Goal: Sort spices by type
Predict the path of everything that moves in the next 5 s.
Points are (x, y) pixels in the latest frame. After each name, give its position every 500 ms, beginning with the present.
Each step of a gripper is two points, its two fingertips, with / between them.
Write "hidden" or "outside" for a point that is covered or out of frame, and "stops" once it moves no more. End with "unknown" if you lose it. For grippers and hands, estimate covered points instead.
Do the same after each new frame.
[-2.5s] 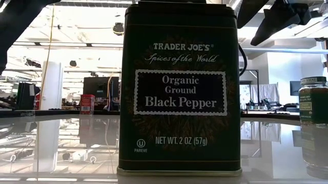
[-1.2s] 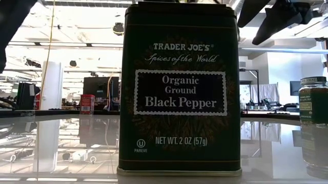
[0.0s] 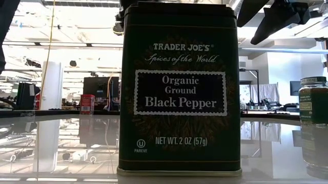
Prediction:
red spice tin: (87, 104) (87, 104) (87, 104) (87, 104) (87, 104) (88, 104) (88, 104) (88, 104) (91, 98) (108, 65) (125, 32)
left gripper: (137, 57)/(160, 60) (107, 65)/(126, 69) (84, 75)/(98, 80) (84, 90)/(97, 93) (80, 96)/(96, 99) (78, 101)/(95, 103) (80, 103)/(95, 104) (80, 103)/(94, 104) (84, 97)/(98, 97) (102, 68)/(114, 64) (121, 39)/(131, 30)
right gripper: (238, 27)/(252, 44) (237, 29)/(251, 45) (235, 31)/(249, 47) (234, 34)/(248, 50) (235, 35)/(250, 51) (237, 36)/(252, 52) (238, 37)/(253, 52) (238, 38)/(254, 52) (241, 36)/(256, 50) (249, 25)/(262, 41) (258, 14)/(269, 33)

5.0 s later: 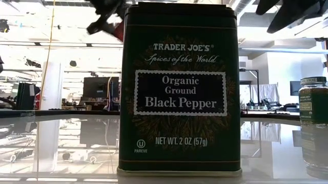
red spice tin: (125, 32) (168, 22) (211, 12) (220, 10) (218, 13) (216, 16) (216, 17) (221, 19) (251, 6) (259, 0) hidden
left gripper: (121, 39)/(131, 30) (160, 30)/(171, 18) (200, 22)/(210, 7) (208, 20)/(219, 5) (207, 22)/(217, 7) (204, 24)/(215, 9) (204, 25)/(214, 9) (207, 26)/(217, 10) (183, 24)/(201, 10) (172, 17)/(197, 8) (172, 15)/(197, 8)

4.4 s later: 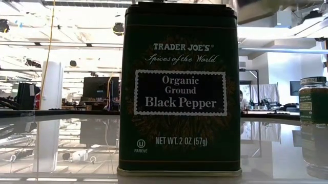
red spice tin: (259, 0) hidden hidden hidden hidden (207, 0) (204, 0) (203, 3) (203, 8) (206, 13) (205, 14)
left gripper: (172, 18)/(197, 8) (172, 15)/(197, 8) (172, 15)/(197, 8) (172, 15)/(197, 8) (172, 17)/(198, 9) (173, 23)/(201, 12) (176, 30)/(204, 16) (180, 33)/(205, 18) (186, 32)/(206, 18) (192, 31)/(208, 18) (192, 31)/(208, 18)

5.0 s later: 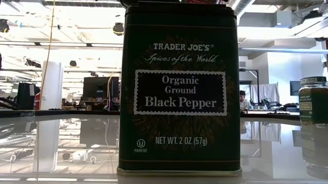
red spice tin: (205, 14) (205, 14) (206, 13) (256, 19) hidden hidden hidden hidden hidden hidden hidden
left gripper: (192, 31)/(208, 18) (192, 31)/(208, 18) (193, 31)/(209, 18) (184, 33)/(215, 18) (179, 31)/(215, 15) stops

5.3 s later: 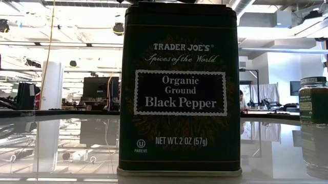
left gripper: (179, 31)/(215, 15) (179, 31)/(215, 15) (179, 31)/(215, 15) (177, 32)/(213, 16) (169, 38)/(205, 23) (159, 45)/(194, 29) (154, 44)/(185, 25) (138, 36)/(167, 15) (118, 49)/(146, 23) (124, 79)/(137, 66) (143, 74)/(161, 61)
right gripper: outside outside outside outside (255, 0)/(262, 9) (257, 0)/(265, 12) (279, 0)/(288, 18) (295, 0)/(302, 21) outside outside outside

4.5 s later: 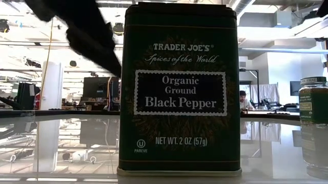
left gripper: (124, 79)/(137, 66) (143, 74)/(161, 61) (158, 71)/(178, 58) (151, 79)/(170, 68) (145, 87)/(161, 78) (149, 88)/(165, 80) (168, 77)/(188, 68) (187, 66)/(210, 56) (161, 46)/(190, 31) (131, 38)/(159, 20) (127, 39)/(152, 20)
right gripper: outside outside outside outside outside (292, 0)/(301, 21) outside outside (218, 0)/(228, 13) (187, 41)/(202, 54) (195, 57)/(210, 67)

